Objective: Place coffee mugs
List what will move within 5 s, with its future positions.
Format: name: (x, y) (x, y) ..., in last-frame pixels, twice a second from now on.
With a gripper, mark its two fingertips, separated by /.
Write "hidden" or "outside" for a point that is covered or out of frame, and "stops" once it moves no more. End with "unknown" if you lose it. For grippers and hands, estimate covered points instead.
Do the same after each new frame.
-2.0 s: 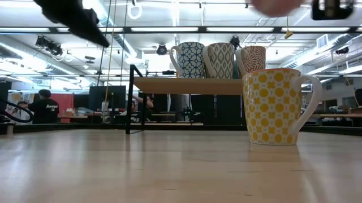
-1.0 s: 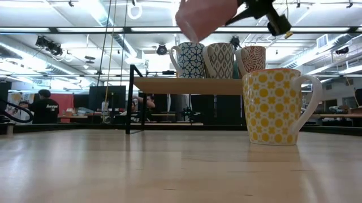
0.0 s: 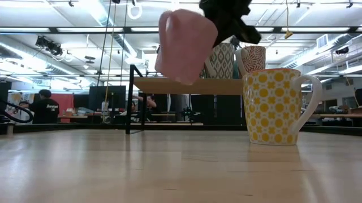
pink mug: (185, 46) (190, 71) (204, 93) (212, 106) (212, 108) (211, 111) stops
robot's left gripper: outside (147, 10)/(146, 5) (143, 19)/(141, 14) (143, 19)/(142, 14) (143, 19)/(141, 14) (143, 19)/(142, 14) (143, 19)/(142, 14) (135, 40)/(134, 34) (141, 60)/(142, 52) (163, 91)/(166, 86) (180, 98)/(186, 94)
robot's right gripper: (201, 50)/(203, 52) (201, 70)/(203, 71) (217, 89)/(219, 90) (221, 96)/(224, 96) (221, 96)/(224, 97) (219, 95)/(226, 96) (222, 95)/(228, 97) (220, 72)/(225, 76) (221, 64)/(226, 66) (223, 85)/(227, 86) (223, 86)/(227, 87)

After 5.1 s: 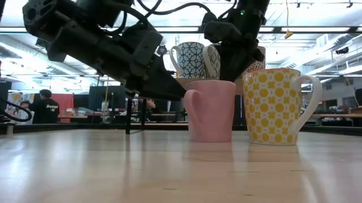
yellow patterned mug: (276, 106) (276, 106) (277, 106) (284, 106) (292, 105) stops
robot's left gripper: (181, 98)/(186, 94) (181, 98)/(187, 94) (181, 97)/(187, 94) (181, 98)/(187, 95) (181, 95)/(187, 91) (179, 80)/(184, 74) (176, 77)/(179, 70) (178, 95)/(182, 90) (179, 104)/(183, 100) (176, 96)/(180, 93) (176, 59)/(179, 52)
robot's right gripper: (222, 85)/(226, 86) (221, 85)/(225, 86) (227, 101)/(231, 102) (237, 104)/(240, 105) (244, 105)/(247, 106) (239, 97)/(242, 97) (227, 94)/(230, 94) (225, 94)/(228, 94) (230, 94)/(232, 96) (231, 93)/(233, 95) (238, 77)/(239, 79)

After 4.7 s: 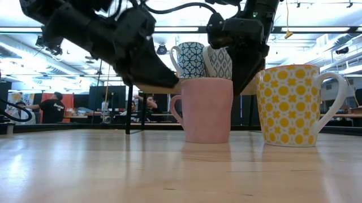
pink mug: (205, 111) (205, 111) (205, 111) (205, 111) (195, 109) (183, 93) (167, 56) (154, 25) (150, 26) (152, 41) (157, 54)
robot's left gripper: (175, 86)/(178, 81) (190, 35)/(191, 25) (215, 13)/(216, 5) (209, 73)/(208, 71) (195, 100)/(194, 101) (191, 99)/(191, 99) (163, 54)/(162, 54) (141, 12)/(140, 12) (141, 22)/(140, 22) (145, 39)/(145, 40) (151, 54)/(150, 54)
robot's right gripper: (233, 93)/(235, 95) (240, 61)/(241, 64) (250, 35)/(251, 39) (249, 31)/(250, 35) (249, 31)/(250, 35) (249, 31)/(250, 35) (249, 32)/(251, 36) (249, 31)/(251, 36) (249, 31)/(250, 35) (249, 31)/(250, 35) (246, 29)/(248, 33)

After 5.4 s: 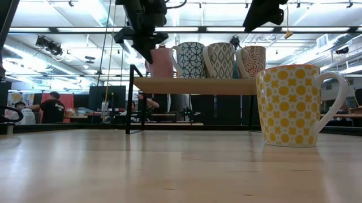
robot's left gripper: (153, 63)/(152, 63) (154, 68)/(153, 68) (155, 67)/(154, 68) (157, 67)/(156, 67) (159, 67)/(157, 67) (161, 66)/(158, 67) (162, 66)/(159, 67) (161, 59)/(158, 59) (158, 43)/(155, 44) (136, 28)/(133, 26) (125, 14)/(122, 9)
robot's right gripper: (244, 28)/(246, 32) (244, 28)/(246, 32) (244, 28)/(246, 32) (244, 28)/(246, 32) (244, 28)/(246, 32) (244, 28)/(246, 32) (244, 28)/(246, 32) (244, 28)/(246, 32) (246, 26)/(247, 31) (250, 21)/(250, 27) (257, 14)/(256, 21)

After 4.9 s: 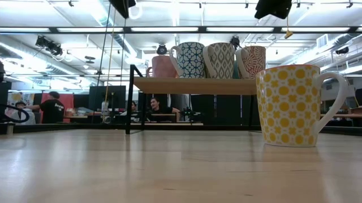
yellow patterned mug: (293, 105) (293, 105) (292, 105) (291, 105) (291, 105) (291, 105) (294, 105) (293, 102) (262, 98) (269, 99) (276, 100)
robot's left gripper: (127, 19)/(124, 15) (133, 25)/(127, 19) (145, 61)/(140, 57) (151, 55)/(146, 50) (151, 55)/(146, 50) (151, 55)/(146, 50) (151, 55)/(146, 50) (151, 55)/(146, 50) (165, 47)/(163, 42) stops
robot's right gripper: (257, 11)/(257, 18) (264, 30)/(262, 37) (277, 66)/(274, 70) (273, 79)/(271, 83) (261, 66)/(258, 72) (266, 81)/(263, 84) (277, 86)/(274, 89) (280, 91)/(280, 92) (270, 90)/(272, 91) (269, 92)/(272, 93) (283, 96)/(284, 97)

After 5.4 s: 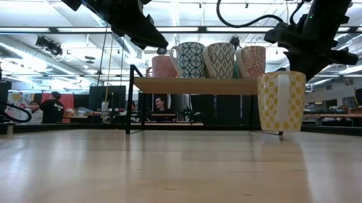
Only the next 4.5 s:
yellow patterned mug: (281, 101) (295, 106) (300, 108) (301, 109) (301, 109) (301, 109) (294, 109) (268, 104) (259, 98) (260, 98)
robot's left gripper: (167, 45)/(164, 41) (167, 45)/(164, 41) (167, 45)/(164, 41) (167, 45)/(164, 41) (167, 45)/(164, 41) (167, 45)/(164, 41) (167, 45)/(164, 41) (177, 33)/(175, 28) (204, 48)/(203, 44) (212, 62)/(216, 57)
robot's right gripper: (292, 90)/(293, 90) (305, 93)/(307, 93) (308, 94)/(312, 94) (307, 94)/(318, 95) (298, 93)/(310, 94) (289, 95)/(294, 95) (294, 98)/(296, 98) (275, 93)/(277, 93) (270, 90)/(272, 91) (272, 90)/(274, 91)

